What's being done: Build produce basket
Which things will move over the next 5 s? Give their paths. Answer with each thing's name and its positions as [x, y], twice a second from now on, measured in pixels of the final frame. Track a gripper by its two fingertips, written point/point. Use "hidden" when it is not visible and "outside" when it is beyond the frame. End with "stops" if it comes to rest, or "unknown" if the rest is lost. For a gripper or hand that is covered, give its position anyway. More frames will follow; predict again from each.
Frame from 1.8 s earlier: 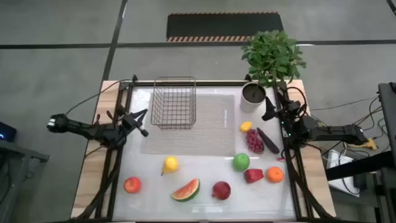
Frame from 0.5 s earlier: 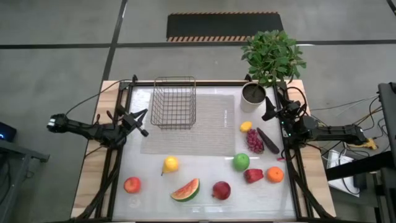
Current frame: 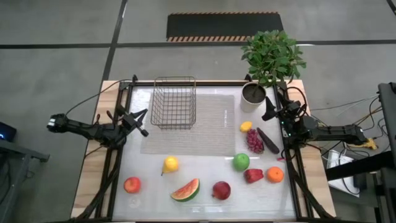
robot's left gripper: [148, 111]/[148, 111] [148, 111]/[148, 111] [151, 129]/[151, 129] [137, 137]/[137, 137] [147, 131]/[147, 131] [160, 127]/[160, 127] [176, 141]/[176, 141] [172, 160]/[172, 160] [162, 172]/[162, 172] [157, 165]/[160, 173] [160, 163]/[164, 175]
robot's right gripper: [262, 100]/[273, 95] [262, 100]/[273, 95] [252, 110]/[258, 102] [249, 110]/[256, 101] [251, 106]/[258, 99] [250, 109]/[255, 101] [244, 125]/[244, 112] [230, 145]/[229, 129] [226, 149]/[226, 133] stops

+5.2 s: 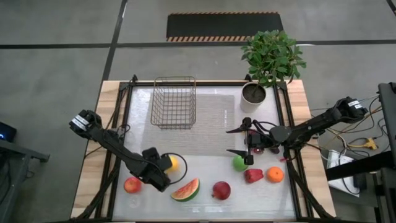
yellow pear: [171, 164] [173, 164] [174, 163] [175, 148] [176, 133] [177, 118] [171, 95] [172, 99] [172, 103] [175, 102] [179, 101]
robot's left gripper: [162, 162]/[166, 174] [166, 161]/[171, 172] [167, 164]/[170, 169] [167, 164]/[169, 168] [168, 161]/[169, 165] [167, 119]/[170, 123] [163, 99]/[166, 102] [165, 106]/[167, 109] [168, 104]/[170, 108] [169, 102]/[172, 108] [171, 95]/[173, 101]

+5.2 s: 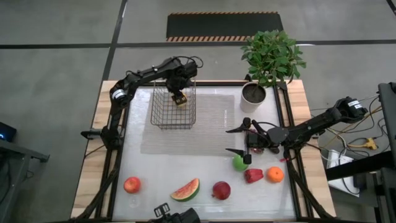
robot's left gripper: [172, 93]/[175, 99] [178, 90]/[180, 96] [184, 105]/[184, 105] [182, 99]/[182, 99] [182, 96]/[182, 96] [185, 95]/[185, 95] [194, 111]/[194, 111] [200, 138]/[200, 139] [200, 139]/[200, 139] [200, 145]/[200, 145] [198, 147]/[198, 147]
robot's right gripper: [225, 149]/[226, 133] [225, 149]/[226, 134] [225, 149]/[225, 134] [225, 149]/[225, 134] [225, 149]/[225, 134] [225, 149]/[225, 134] [226, 150]/[226, 136] [229, 171]/[227, 155] [227, 195]/[225, 178] [227, 207]/[225, 189] [227, 199]/[224, 182]

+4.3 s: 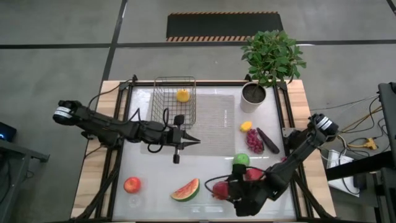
dark red pomegranate: [222, 190] [222, 190] [222, 190] [222, 190] [221, 190] [219, 187] [210, 172] [199, 152] [193, 143] stops
robot's left gripper: [200, 142]/[200, 142] [199, 147]/[199, 147] [198, 147]/[198, 147] [198, 147]/[198, 147] [198, 147]/[198, 147] [198, 146]/[198, 147] [199, 147]/[199, 147] [188, 140]/[187, 146] [188, 139]/[185, 153] [193, 137]/[191, 149] [195, 140]/[194, 146]
robot's right gripper: [227, 200]/[225, 183] [227, 200]/[225, 182] [227, 198]/[224, 181] [224, 199]/[221, 182] [223, 196]/[220, 184] [222, 194]/[220, 182] [212, 177]/[211, 164] [204, 155]/[205, 144] [196, 148]/[198, 137] stops

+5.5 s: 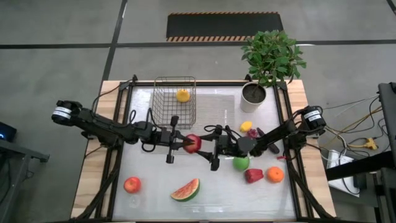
dark red pomegranate: [192, 144] [185, 127] [178, 109] [173, 99] [172, 99] stops
robot's left gripper: [195, 143]/[195, 143] [194, 143]/[194, 143] [183, 100]/[183, 100] [178, 90]/[178, 90] [174, 91]/[174, 91] [173, 89]/[175, 90] [171, 83]/[173, 84] [180, 108]/[180, 110] [183, 136]/[182, 138] [187, 140]/[186, 142] [187, 137]/[187, 140]
robot's right gripper: [196, 148]/[198, 136] [195, 149]/[198, 134] [201, 145]/[205, 130] [200, 146]/[204, 131] [200, 146]/[204, 131] [200, 146]/[204, 131] [200, 146]/[204, 131] [201, 150]/[204, 135] [204, 164]/[206, 151] [240, 166]/[243, 151] [243, 171]/[244, 155]

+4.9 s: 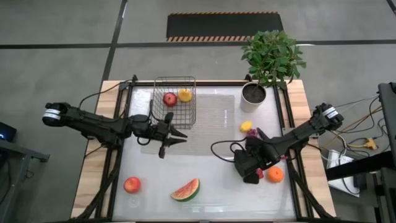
green apple: [241, 162] [240, 162] [233, 162] [227, 161] [226, 160] [226, 160] [224, 162] [222, 171] [220, 173] [218, 169] [218, 167]
robot's left gripper: [187, 137]/[187, 140] [187, 137]/[187, 139] [188, 136]/[187, 139] [190, 139]/[189, 142] [203, 152]/[203, 155] [217, 160]/[214, 170] [221, 157]/[221, 170] [213, 161]/[212, 173] [213, 163]/[212, 174] [211, 159]/[211, 171] [211, 154]/[211, 166]
robot's right gripper: [244, 170]/[245, 155] [244, 169]/[244, 155] [238, 172]/[239, 158] [234, 169]/[235, 155] [230, 167]/[231, 154] [235, 166]/[236, 152] [237, 173]/[238, 159] [229, 179]/[229, 164] [225, 182]/[224, 166] [223, 178]/[221, 162] [222, 176]/[220, 161]

